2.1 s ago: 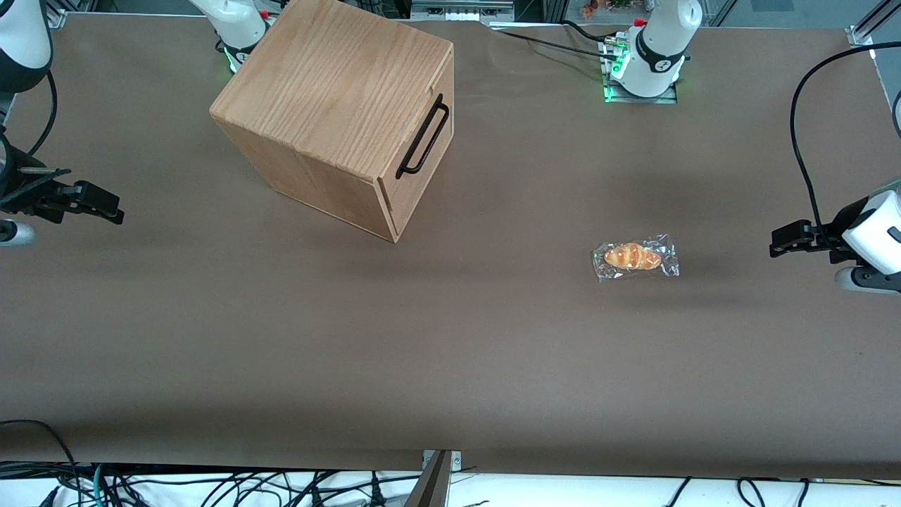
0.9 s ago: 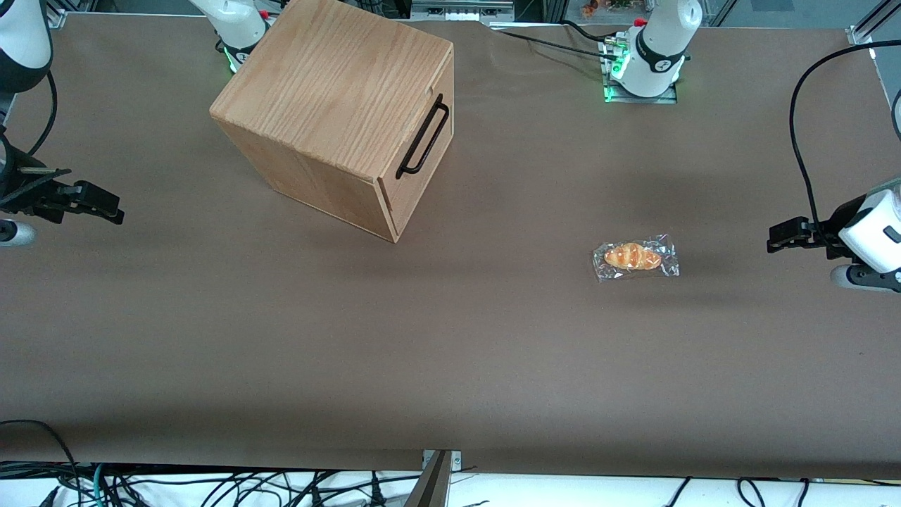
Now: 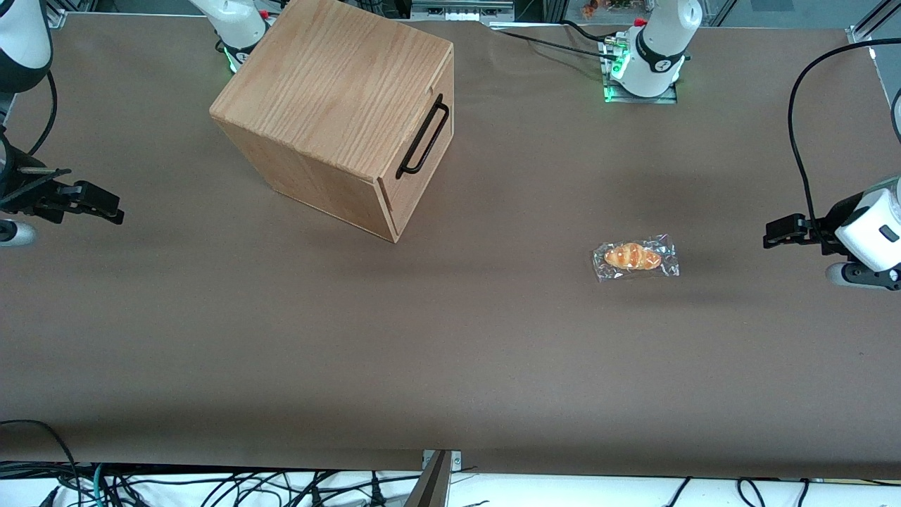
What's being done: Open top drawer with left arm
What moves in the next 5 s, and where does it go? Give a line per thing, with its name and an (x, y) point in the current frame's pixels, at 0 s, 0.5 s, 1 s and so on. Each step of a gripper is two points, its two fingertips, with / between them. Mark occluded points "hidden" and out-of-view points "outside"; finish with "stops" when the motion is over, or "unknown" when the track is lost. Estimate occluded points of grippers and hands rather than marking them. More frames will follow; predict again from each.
gripper: (767, 243)/(822, 248) (756, 241)/(810, 248) (685, 224)/(736, 241) (618, 206)/(664, 227) (538, 176)/(584, 191) (472, 158)/(519, 169) (446, 154)/(490, 166) (438, 149)/(481, 162) (433, 149)/(475, 162) (426, 147)/(467, 161) (424, 145)/(465, 159)

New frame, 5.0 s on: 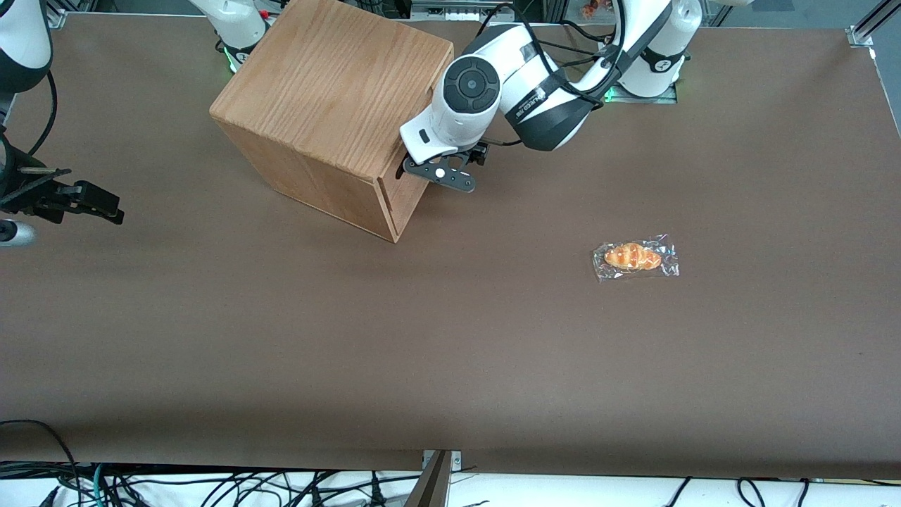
wooden top drawer with black handle: (372, 111) (372, 111) (372, 111) (378, 114) (386, 118) (395, 122) (408, 128) (415, 132) (420, 133) stops
gripper: (424, 145)/(465, 159) (424, 146)/(464, 160) (425, 147)/(465, 161) (429, 151)/(468, 165) (436, 160)/(476, 173) (446, 164)/(487, 176) (459, 169)/(500, 181) (465, 171)/(506, 182) (473, 173)/(513, 184) stops

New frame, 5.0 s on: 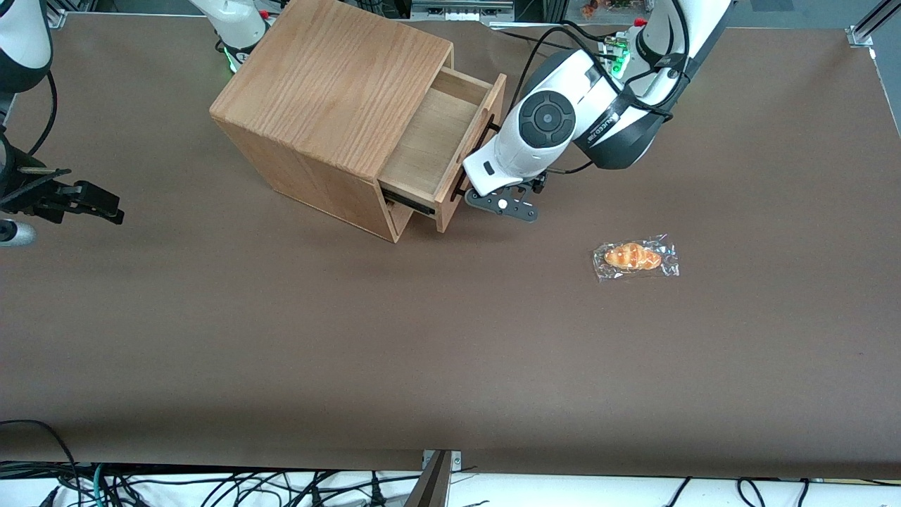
wooden top drawer with black handle: (425, 137) (428, 138) (440, 143) (448, 147) stops
gripper: (478, 174)/(519, 187) (482, 175)/(523, 188) (494, 180)/(535, 193) (500, 184)/(541, 196) (504, 185)/(545, 198) (508, 181)/(550, 193) (541, 183)/(585, 192) (625, 214)/(673, 216) (699, 223)/(749, 224) (726, 225)/(779, 228) (763, 234)/(817, 239)

